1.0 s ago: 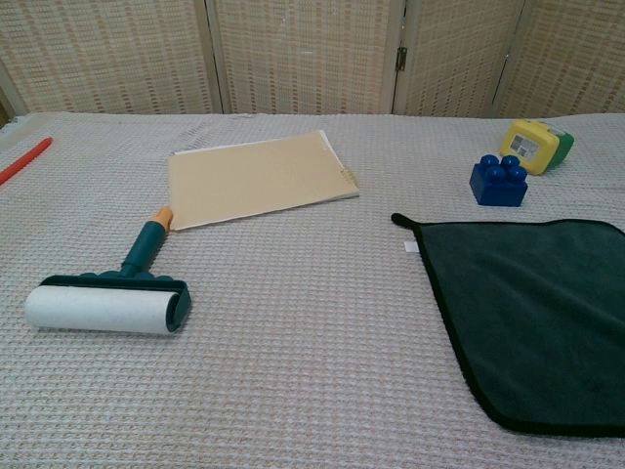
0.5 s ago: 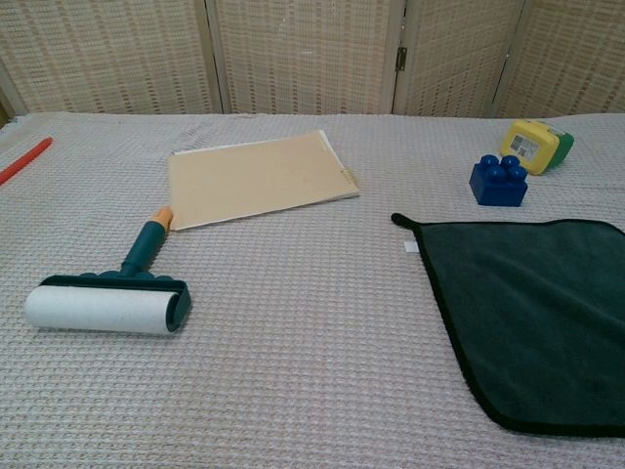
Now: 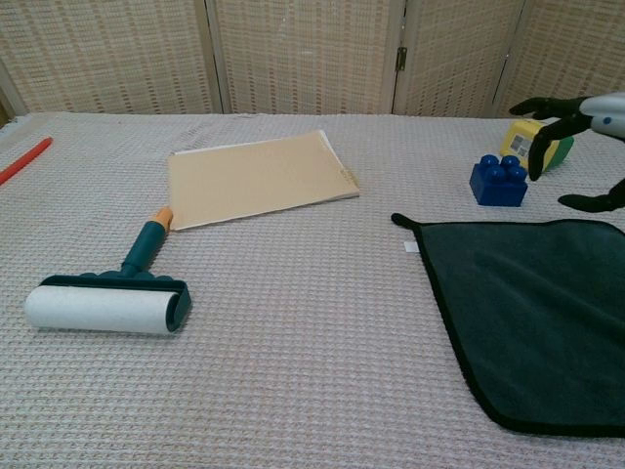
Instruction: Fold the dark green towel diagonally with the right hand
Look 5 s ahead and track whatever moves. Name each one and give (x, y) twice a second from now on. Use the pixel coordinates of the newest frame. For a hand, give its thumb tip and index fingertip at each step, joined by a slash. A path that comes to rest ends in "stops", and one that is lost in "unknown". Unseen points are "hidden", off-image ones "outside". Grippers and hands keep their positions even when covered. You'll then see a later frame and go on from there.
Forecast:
dark green towel with yellow underside: (553, 320) (553, 320) (553, 320) (553, 320) (553, 320) (553, 320) (556, 321) (568, 331) (584, 340) (598, 342) (607, 345)
five-fingered robot hand: (559, 200)/(534, 179) (456, 215)/(445, 203) (411, 226)/(410, 218) (413, 229)/(407, 221) (417, 232)/(412, 224) (424, 231)/(423, 224) (451, 231)/(452, 222) (549, 262)/(557, 252) outside outside outside

